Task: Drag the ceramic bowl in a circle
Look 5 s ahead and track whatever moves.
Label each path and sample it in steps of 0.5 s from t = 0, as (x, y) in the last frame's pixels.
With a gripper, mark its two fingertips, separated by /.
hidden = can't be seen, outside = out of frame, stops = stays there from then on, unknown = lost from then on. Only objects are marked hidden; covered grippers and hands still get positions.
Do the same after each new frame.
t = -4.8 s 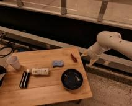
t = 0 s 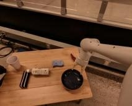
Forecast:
black ceramic bowl: (72, 80) (72, 80) (72, 80) (72, 80) (72, 80) (71, 80) (69, 81) (67, 81) (65, 82) (63, 82) (61, 83)
robot's right gripper: (71, 69)/(79, 73) (67, 69)/(81, 74) (76, 75)/(91, 80) (77, 79)/(91, 85) (77, 79)/(87, 82) (78, 81)/(85, 83) (78, 77)/(92, 82) (76, 79)/(90, 84) (73, 81)/(87, 85) (73, 83)/(82, 85) (72, 85)/(73, 85)

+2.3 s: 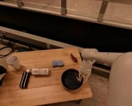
black ceramic bowl: (72, 80) (70, 80) (68, 81) (66, 81) (64, 82) (62, 82) (60, 83) (58, 82) (56, 82) (55, 81) (53, 81)
white plastic bottle: (39, 72) (39, 72) (39, 72) (39, 72) (39, 72) (39, 72) (39, 71) (39, 71) (39, 70) (39, 69) (39, 68)
robot's right gripper: (79, 81)/(85, 83) (77, 79)/(89, 82) (77, 78)/(92, 83) (74, 81)/(88, 85) (73, 82)/(84, 85) (72, 85)/(76, 86) (68, 85)/(69, 85) (64, 84)/(65, 84) (58, 84)/(59, 84) (53, 82)/(54, 82) (52, 79)/(53, 79)

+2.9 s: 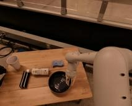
black ceramic bowl: (60, 83) (58, 82) (57, 82) (55, 81) (54, 81) (52, 81) (51, 80) (49, 80) (47, 79) (46, 79) (44, 79)
white plastic bottle: (39, 72) (39, 71) (39, 70) (39, 69) (39, 69) (39, 68) (39, 67) (39, 66) (40, 65) (40, 65) (40, 64)
robot's right gripper: (70, 85)/(70, 85) (65, 85)/(66, 85) (59, 84)/(60, 84) (54, 83)/(55, 83) (51, 80)/(52, 80) (50, 77)/(51, 77) (52, 76)/(53, 76) (53, 77)/(54, 77) (52, 75)/(53, 75) (53, 77)/(54, 77) (54, 77)/(55, 77)

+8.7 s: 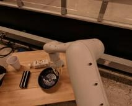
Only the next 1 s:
black ceramic bowl: (49, 79) (61, 79) (69, 84)
robot's right gripper: (58, 76)/(59, 76) (71, 78)/(72, 78) (82, 85)/(83, 84)

